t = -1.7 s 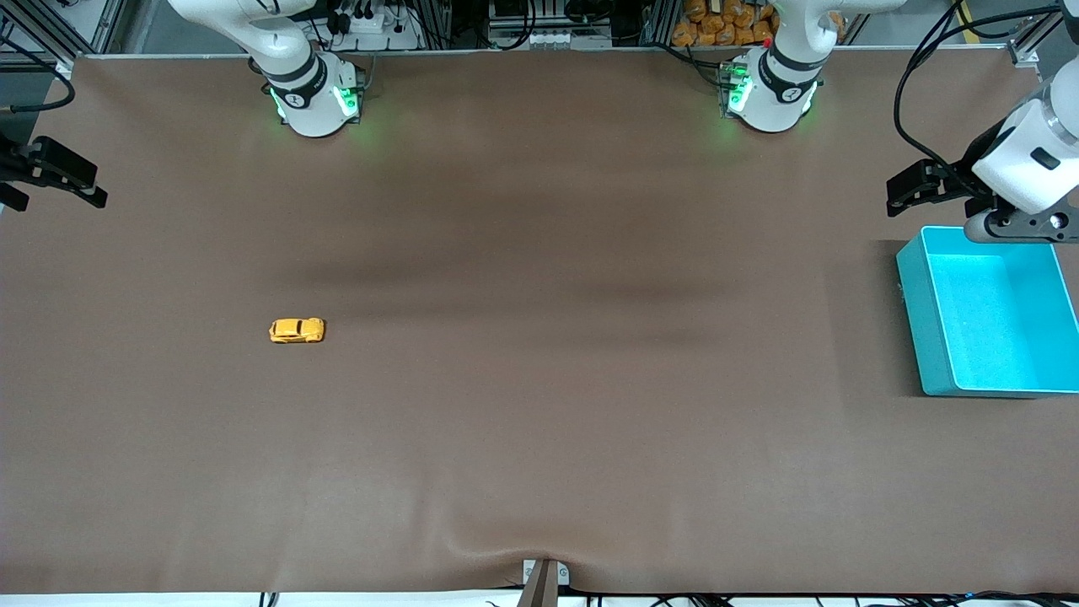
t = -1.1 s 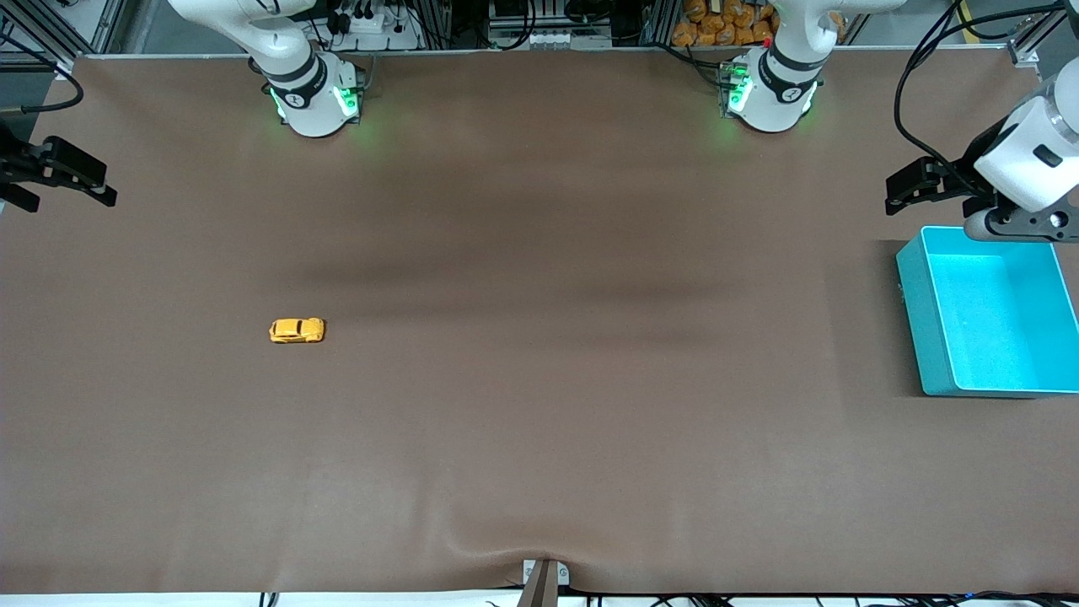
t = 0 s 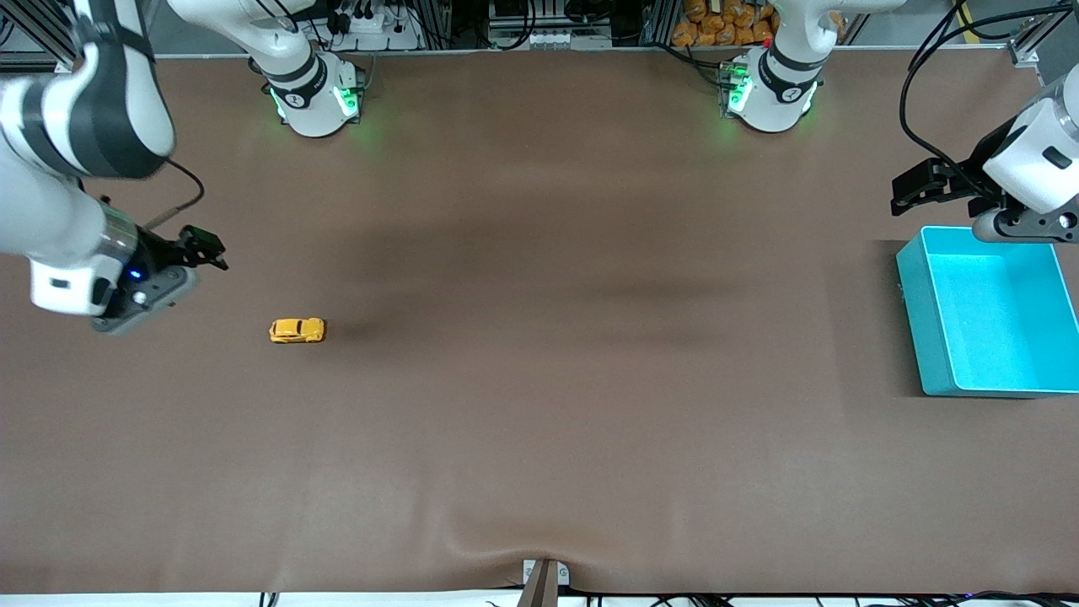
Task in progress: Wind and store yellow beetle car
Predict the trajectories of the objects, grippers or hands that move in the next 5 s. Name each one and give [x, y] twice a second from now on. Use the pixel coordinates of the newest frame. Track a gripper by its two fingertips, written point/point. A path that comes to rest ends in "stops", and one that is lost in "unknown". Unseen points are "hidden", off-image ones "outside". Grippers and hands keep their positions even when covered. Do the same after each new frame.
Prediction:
yellow beetle toy car: [297, 330] [297, 330] [297, 330] [297, 330] [297, 330] [297, 330] [297, 330] [297, 330] [295, 330] [283, 330] [267, 332]
robot's right gripper: [174, 300]/[223, 266] [237, 335]/[268, 292] [277, 344]/[288, 300] [281, 351]/[287, 308] [285, 346]/[291, 305] [294, 343]/[299, 308] [299, 337]/[301, 317] [299, 337]/[301, 318] [297, 337]/[299, 318] [284, 338]/[287, 319] [268, 339]/[271, 320]

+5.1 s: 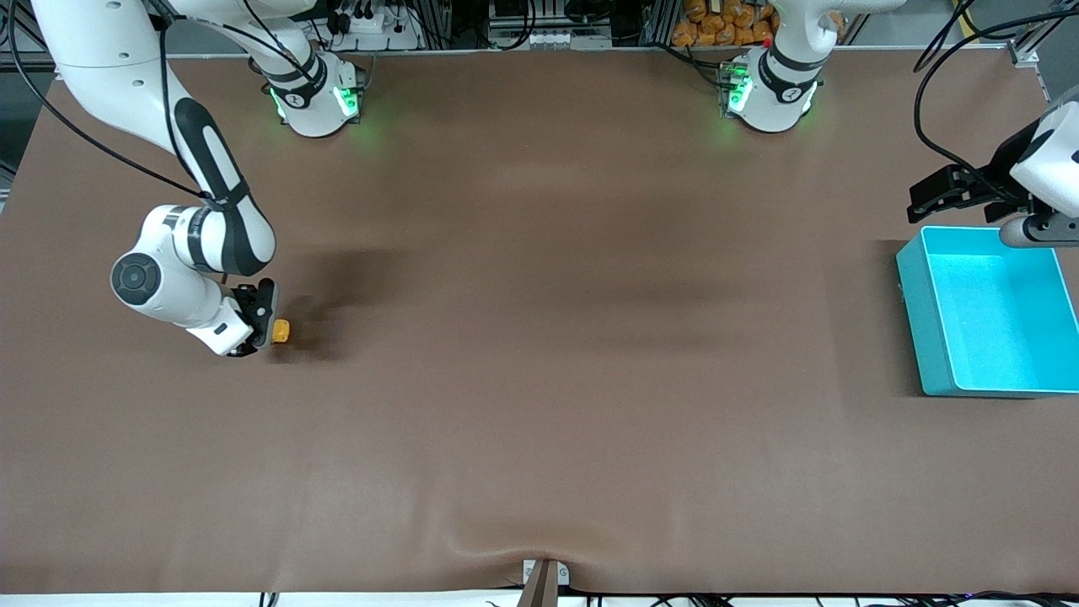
yellow beetle toy car: [263, 332] [245, 332] [228, 333] [211, 334] [196, 334] [185, 335] [178, 336] [171, 336] [164, 336] [155, 336] [176, 336]
robot's right gripper: [263, 340]/[266, 321] [246, 341]/[249, 322] [227, 342]/[230, 323] [211, 343]/[215, 324] [194, 344]/[197, 324] [183, 344]/[186, 324] [175, 344]/[179, 325] [169, 344]/[172, 325] [161, 343]/[165, 324] [150, 343]/[155, 324] [149, 347]/[156, 319]

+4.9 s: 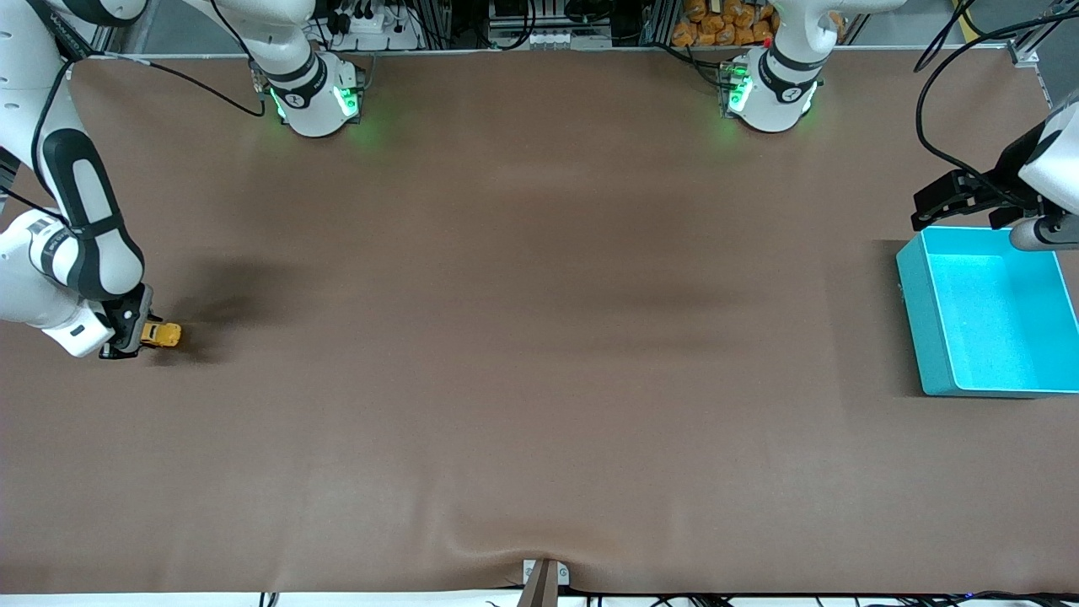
yellow beetle toy car: [155, 336] [281, 337] [499, 332] [691, 320] [796, 308] [827, 304] [839, 304] stops
robot's left gripper: [918, 224]/[988, 222] [920, 224]/[990, 222] [926, 225]/[997, 222] [929, 226]/[999, 222] [925, 227]/[994, 222] [901, 235]/[963, 221] [878, 267]/[923, 236] [854, 297]/[883, 257] [856, 324]/[863, 280] [854, 325]/[858, 282] [845, 328]/[848, 285]
robot's right gripper: [150, 346]/[156, 321] [135, 357]/[144, 314] [131, 359]/[141, 315] [131, 359]/[140, 316] [128, 363]/[140, 318] [90, 376]/[122, 328] [81, 347]/[138, 309] [61, 299]/[126, 272] [69, 209]/[137, 193] [55, 167]/[125, 156] [68, 182]/[137, 177]

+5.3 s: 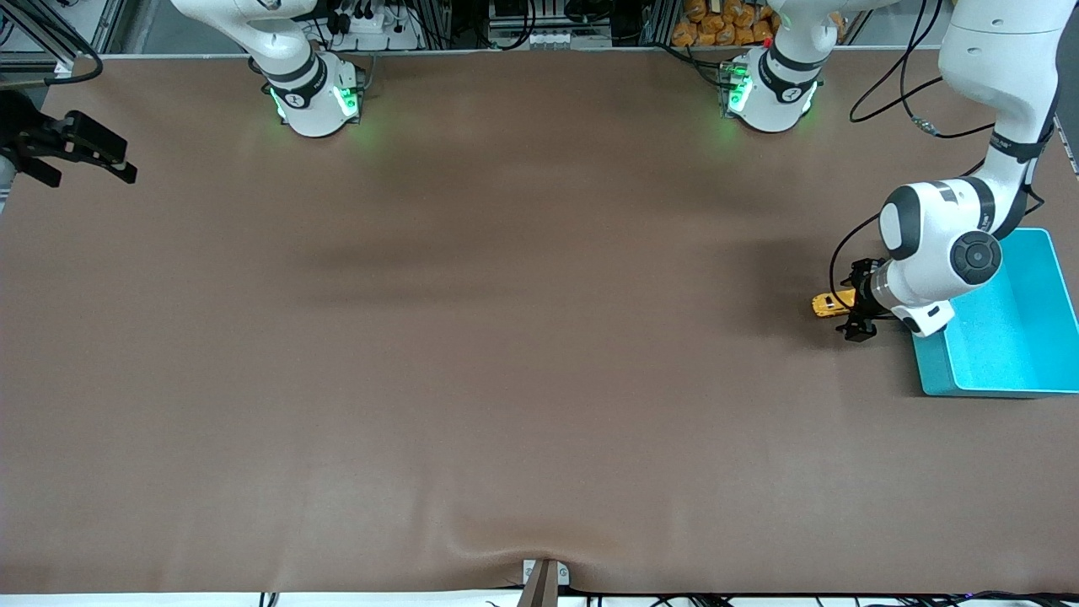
yellow beetle toy car: [840, 303] [840, 303] [840, 304] [847, 308] [908, 301] [1013, 276] [1025, 275] [1000, 292] [985, 303] [974, 310] [971, 310]
robot's left gripper: [841, 327]/[844, 285] [844, 325]/[845, 284] [841, 318]/[842, 290] [849, 322]/[850, 301] [914, 317]/[920, 294] [1021, 278]/[1039, 262] [1017, 283]/[1038, 273] [989, 294]/[1011, 289] [972, 309]/[995, 306] [964, 313]/[989, 310] [966, 316]/[1012, 310]

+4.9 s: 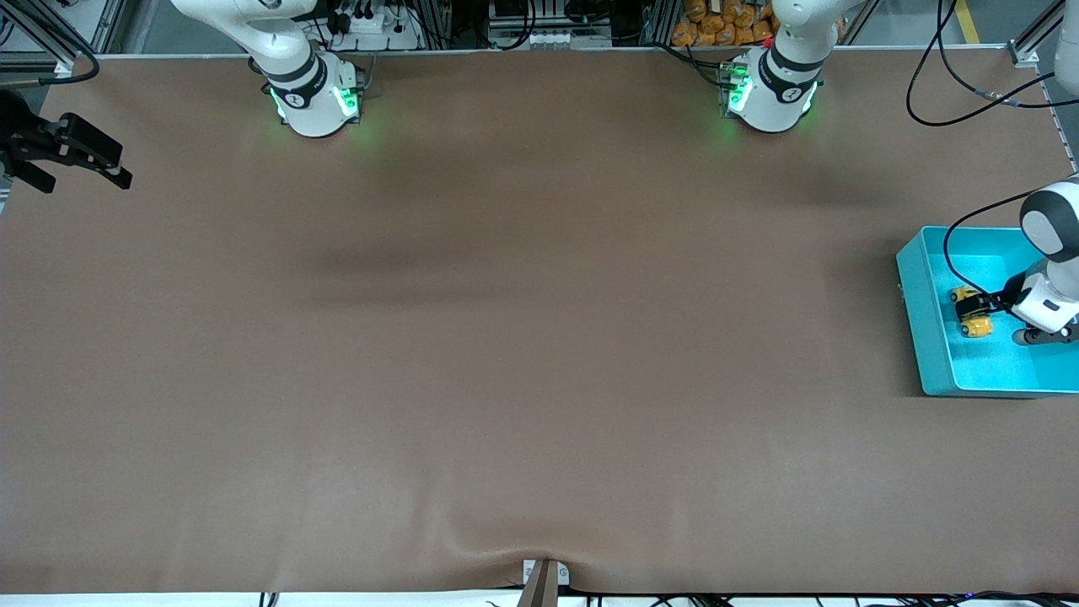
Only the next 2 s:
robot's left gripper: [962, 314]/[1005, 309] [1002, 321]/[1056, 315] [1048, 289]/outside [1024, 236]/outside [952, 199]/[1031, 204]

